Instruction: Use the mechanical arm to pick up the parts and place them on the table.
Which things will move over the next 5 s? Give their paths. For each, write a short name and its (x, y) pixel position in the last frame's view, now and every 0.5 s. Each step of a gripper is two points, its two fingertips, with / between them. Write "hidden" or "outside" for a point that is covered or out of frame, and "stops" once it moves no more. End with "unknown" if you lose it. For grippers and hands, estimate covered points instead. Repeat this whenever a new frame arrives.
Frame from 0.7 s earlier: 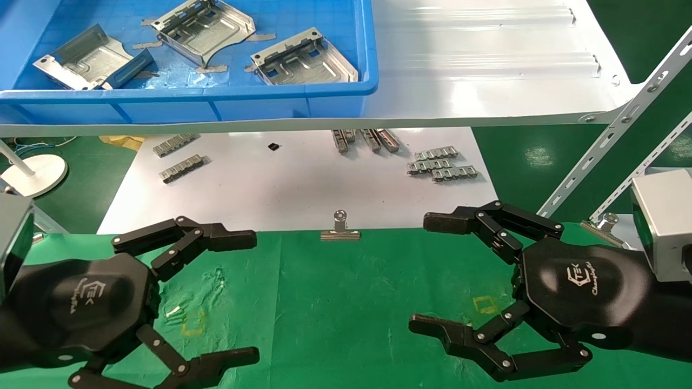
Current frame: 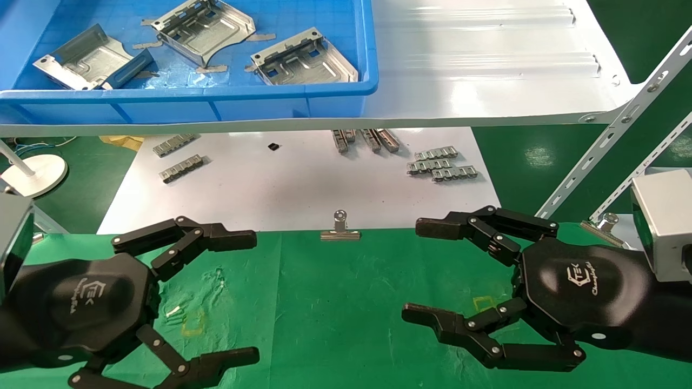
stamped metal bracket: (204, 29) (204, 29) (204, 29) (204, 29) (204, 29) (204, 29) (210, 31) (226, 23) (244, 13) (235, 119) (198, 277)
robot's left gripper: (253, 339)/(251, 246) (253, 339)/(251, 246) (258, 274)/(248, 192) (253, 13)/outside outside (207, 10)/outside (204, 20)/(182, 6) outside outside (221, 98)/(220, 89) (203, 236)/(204, 228)
robot's right gripper: (411, 310)/(418, 222) (402, 288)/(407, 237) (399, 268)/(401, 253) (400, 263)/(400, 258) (400, 263)/(400, 258) (399, 269)/(401, 252) (403, 291)/(408, 235) (412, 313)/(420, 221) (417, 320)/(424, 217) stops

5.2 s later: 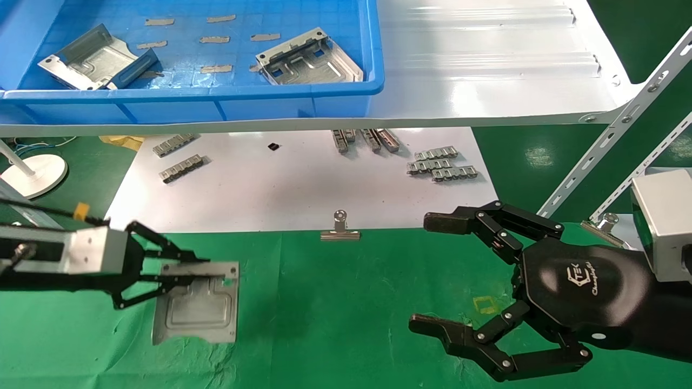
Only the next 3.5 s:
stamped metal bracket: (197, 301) (193, 310) stops
robot's left gripper: (198, 261)/(199, 253) (192, 280)/(193, 271) (202, 261)/(200, 239) (203, 266)/(198, 226) (221, 266)/(213, 215) (237, 267)/(228, 210) (247, 284)/(239, 217) (253, 334)/(250, 244)

